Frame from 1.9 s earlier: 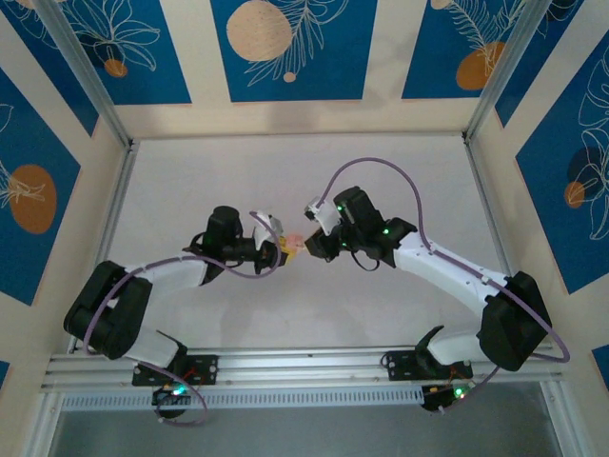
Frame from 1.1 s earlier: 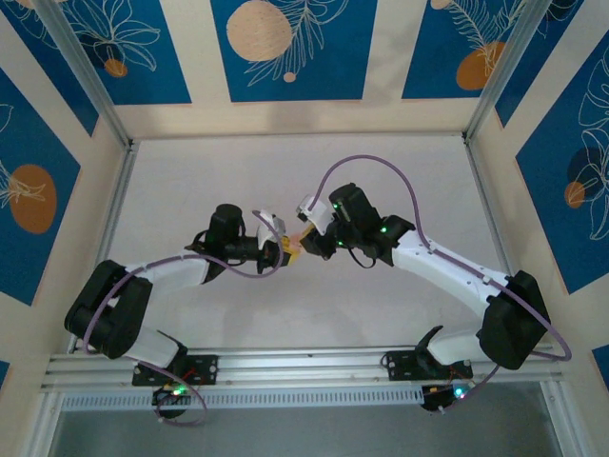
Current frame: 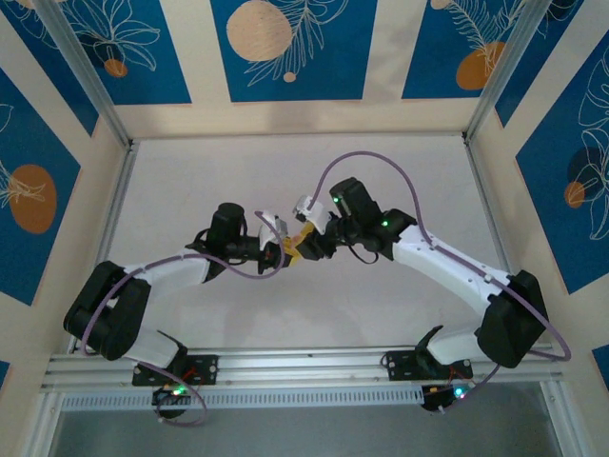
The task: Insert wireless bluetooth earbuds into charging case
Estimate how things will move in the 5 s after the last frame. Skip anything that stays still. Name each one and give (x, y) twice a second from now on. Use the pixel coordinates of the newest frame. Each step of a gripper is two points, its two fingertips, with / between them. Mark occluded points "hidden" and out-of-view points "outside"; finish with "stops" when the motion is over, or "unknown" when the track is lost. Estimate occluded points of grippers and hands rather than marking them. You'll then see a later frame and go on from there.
pink round charging case: (297, 242) (298, 242) (300, 243) (301, 241) (302, 241) (302, 241) (303, 236) (316, 220) (338, 217) (345, 227) (344, 228)
robot's left gripper: (300, 250)/(301, 254) (301, 249)/(302, 253) (301, 247)/(302, 251) (302, 244)/(303, 248) (303, 244)/(303, 248) (303, 244)/(304, 249) (303, 240)/(304, 244) (316, 224)/(318, 226) (345, 218)/(348, 218) (347, 230)/(352, 230) (327, 231)/(341, 231)
robot's right gripper: (300, 239)/(307, 229) (305, 220)/(316, 209) (298, 227)/(305, 221) (309, 237)/(314, 233) (306, 224)/(314, 220) (302, 229)/(308, 225) (309, 239)/(314, 235) (350, 212)/(360, 215) (368, 216)/(379, 223) stops

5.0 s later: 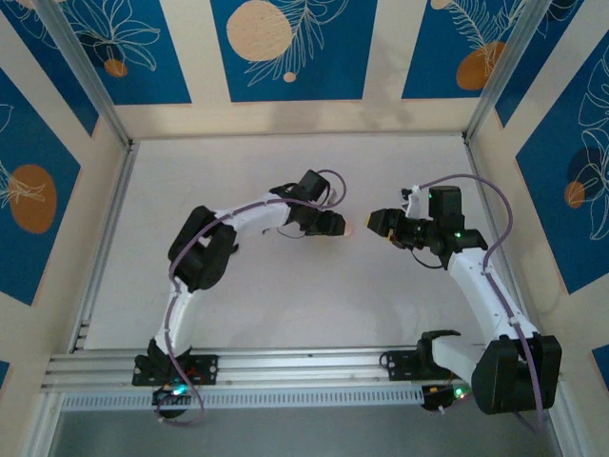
black round charging case: (229, 246) (229, 246) (229, 246) (229, 246) (242, 247) (273, 249) (292, 263) (300, 259) (304, 257) (307, 255) (319, 245)
robot's left gripper: (327, 231)/(342, 231) (260, 217)/(278, 219) (218, 236)/(239, 238) (220, 245)/(239, 247) (224, 245)/(237, 246) (266, 242)/(276, 249) (295, 254)/(300, 267) (301, 253)/(303, 267) (302, 254)/(304, 269) (304, 251)/(306, 266) (303, 239)/(308, 264)
robot's right gripper: (371, 219)/(381, 227) (348, 222)/(360, 227) (337, 222)/(350, 226) (338, 223)/(352, 227) (339, 224)/(352, 229) (341, 217)/(353, 221) (343, 223)/(353, 229) (317, 240)/(324, 244) (309, 252)/(316, 256) (306, 256)/(312, 258) (317, 247)/(319, 248)

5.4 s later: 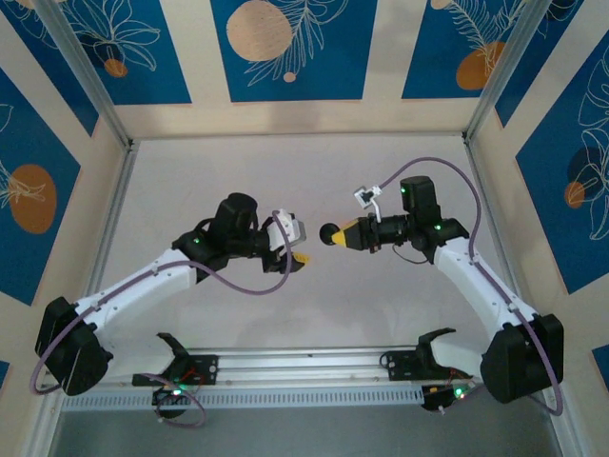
black round charging case: (330, 234) (331, 248) (324, 257) (325, 252) (327, 246) (329, 241) (330, 237) (329, 239) (327, 246) (324, 252) (320, 254)
robot's left gripper: (304, 235)/(308, 256) (312, 240)/(314, 261) (318, 247)/(317, 262) (318, 251)/(317, 261) (319, 250)/(319, 255) (324, 236)/(324, 240) (325, 232)/(325, 236) (325, 233)/(325, 238) (322, 232)/(323, 249) (311, 236)/(312, 260) (314, 247)/(314, 261)
robot's right gripper: (336, 233)/(337, 232) (338, 248)/(338, 245) (332, 258)/(332, 254) (330, 257)/(330, 253) (337, 252)/(339, 237) (338, 242)/(342, 223) (334, 242)/(336, 225) (331, 237)/(332, 227) (332, 238)/(332, 232) (331, 253)/(331, 248) (325, 259)/(325, 254)

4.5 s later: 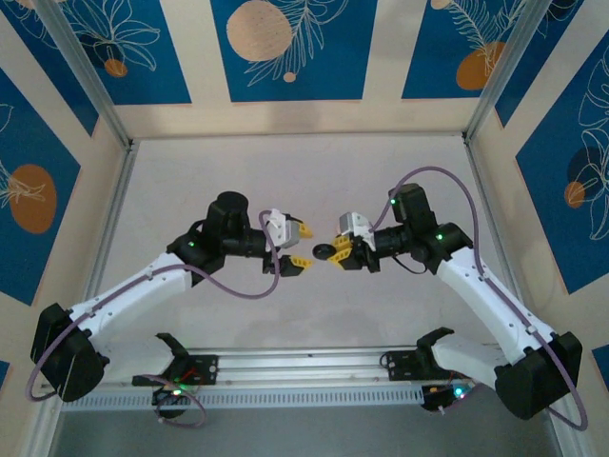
black round charging case: (324, 252) (320, 254) (318, 253) (322, 248) (326, 244) (326, 245) (320, 257) (317, 263) (318, 259) (310, 253) (271, 224)
robot's left gripper: (311, 236)/(312, 260) (314, 246)/(314, 261) (317, 251)/(317, 257) (323, 240)/(324, 245) (325, 237)/(325, 242) (319, 238)/(321, 255) (312, 249)/(312, 268) (313, 259)/(313, 270) (313, 261)/(312, 266) (310, 259)/(310, 264) (270, 227)/(273, 230)
robot's right gripper: (331, 253)/(332, 248) (325, 259)/(325, 254) (327, 254)/(329, 240) (334, 247)/(335, 230) (333, 242)/(334, 230) (335, 241)/(336, 235) (332, 261)/(331, 256) (326, 262)/(326, 257) (328, 255)/(329, 243) (334, 235)/(337, 223) (320, 209)/(329, 205)

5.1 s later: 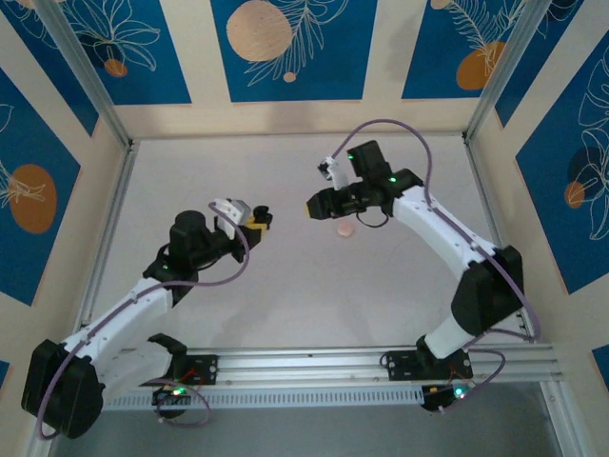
black round charging case: (262, 217) (235, 214) (231, 217) (231, 217) (231, 219) (232, 223) stops
black earbud: (266, 228) (266, 228) (266, 228) (266, 228) (270, 232) (280, 241) (288, 248) stops
robot's left gripper: (260, 221)/(263, 223) (233, 218)/(237, 219) (229, 221)/(233, 223) (229, 221)/(233, 222) (229, 223)/(232, 225) (230, 226)/(233, 228) stops
robot's right gripper: (311, 208)/(321, 206) (280, 210)/(292, 212) (268, 215)/(278, 217) (269, 221)/(277, 223) (270, 223)/(274, 224) (297, 236)/(301, 236) (302, 239)/(311, 238) (285, 234)/(295, 229) (286, 244)/(294, 237) (290, 245)/(296, 240) (291, 245)/(295, 241)

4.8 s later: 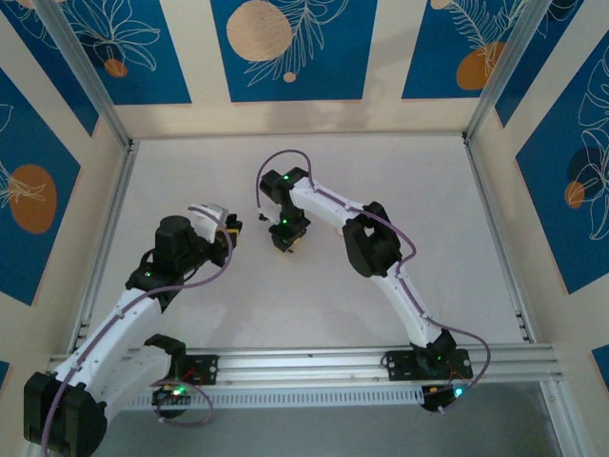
black round charging case: (233, 224) (239, 225) (264, 228) (287, 221) (293, 213) (293, 210) (293, 207) stops
black earbud: (288, 248) (292, 242) (299, 218) (303, 205) hidden hidden hidden hidden hidden hidden hidden
robot's left gripper: (230, 228)/(234, 230) (233, 228)/(237, 230) (259, 231)/(262, 234) (289, 228)/(291, 231) (294, 217)/(296, 220) (293, 213)/(295, 216) (293, 212)/(295, 215) (292, 211)/(294, 215) (292, 212)/(294, 215) (292, 212)/(294, 215) (281, 207)/(283, 210)
robot's right gripper: (290, 246)/(295, 241) (291, 242)/(295, 240) (306, 206)/(309, 206) (310, 189)/(313, 188) (306, 190)/(309, 189) (303, 192)/(306, 192) (303, 193)/(306, 192) (301, 194)/(304, 193) (301, 197)/(306, 196) (300, 198)/(309, 195) (308, 192)/(318, 189)

